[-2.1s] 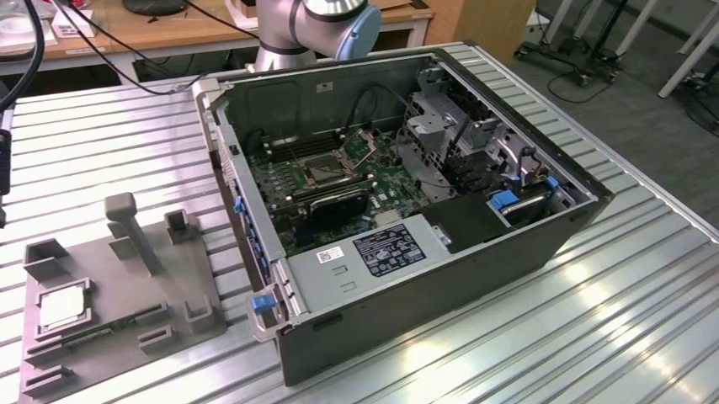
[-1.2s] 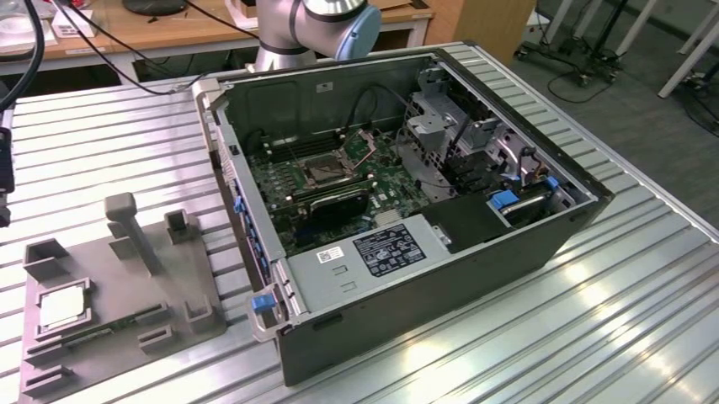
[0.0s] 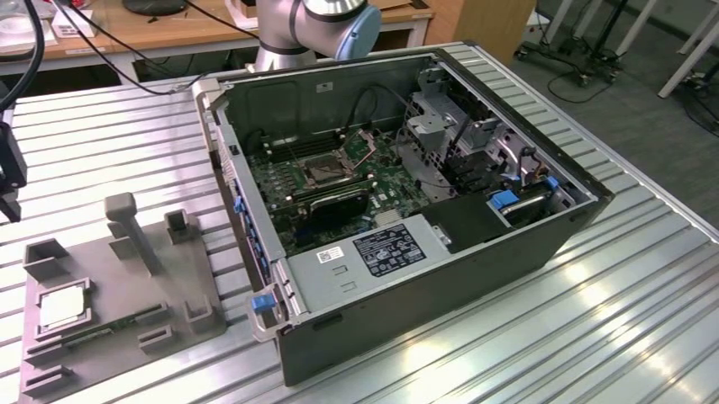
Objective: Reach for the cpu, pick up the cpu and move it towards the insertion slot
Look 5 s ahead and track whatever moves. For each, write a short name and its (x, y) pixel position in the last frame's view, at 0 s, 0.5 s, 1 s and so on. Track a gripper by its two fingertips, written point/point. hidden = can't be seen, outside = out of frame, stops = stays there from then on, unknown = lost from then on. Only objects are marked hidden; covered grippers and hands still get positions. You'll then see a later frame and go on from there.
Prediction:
gripper: (141, 234)/(87, 242) (143, 233)/(83, 242) (143, 234)/(83, 242) (144, 239)/(85, 248) (146, 244)/(88, 253) (148, 248)/(90, 257) (149, 251)/(92, 260) (151, 255)/(94, 264) (152, 259)/(97, 268) (154, 262)/(98, 271) (155, 265)/(101, 275)

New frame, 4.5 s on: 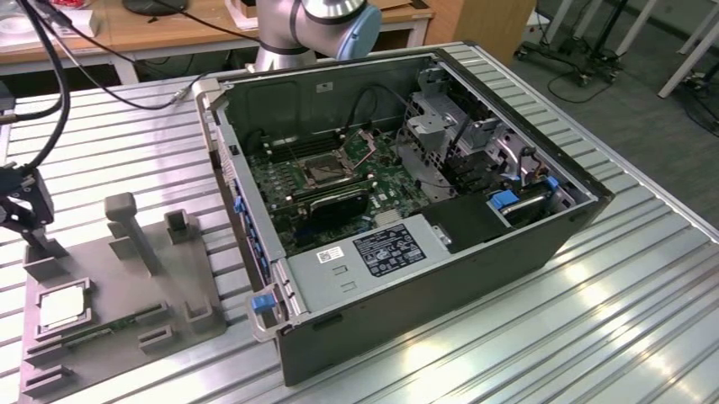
gripper: (154, 262)/(98, 271) (155, 265)/(101, 275) (157, 273)/(103, 283) (159, 284)/(105, 294) (162, 288)/(108, 298) (163, 288)/(109, 298) (163, 288)/(110, 298) (165, 289)/(112, 299) (169, 292)/(117, 302) (174, 296)/(123, 306) (176, 300)/(125, 310)

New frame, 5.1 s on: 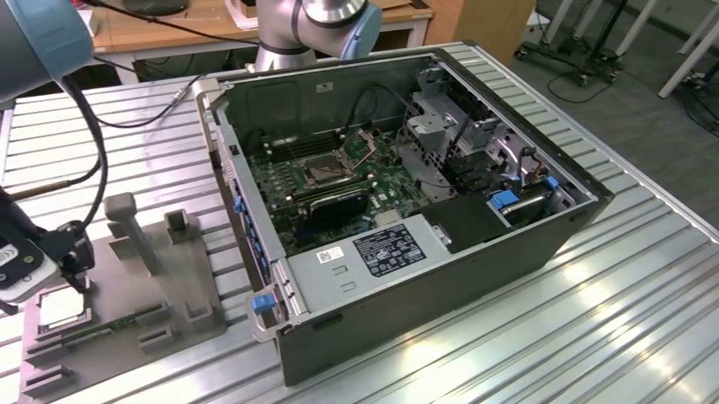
gripper: (176, 301)/(125, 311) (177, 304)/(128, 314) (179, 308)/(130, 317) (180, 311)/(132, 319) (181, 313)/(133, 321) (182, 312)/(134, 321) (182, 312)/(134, 321) (182, 312)/(134, 321) (180, 313)/(136, 321) stops

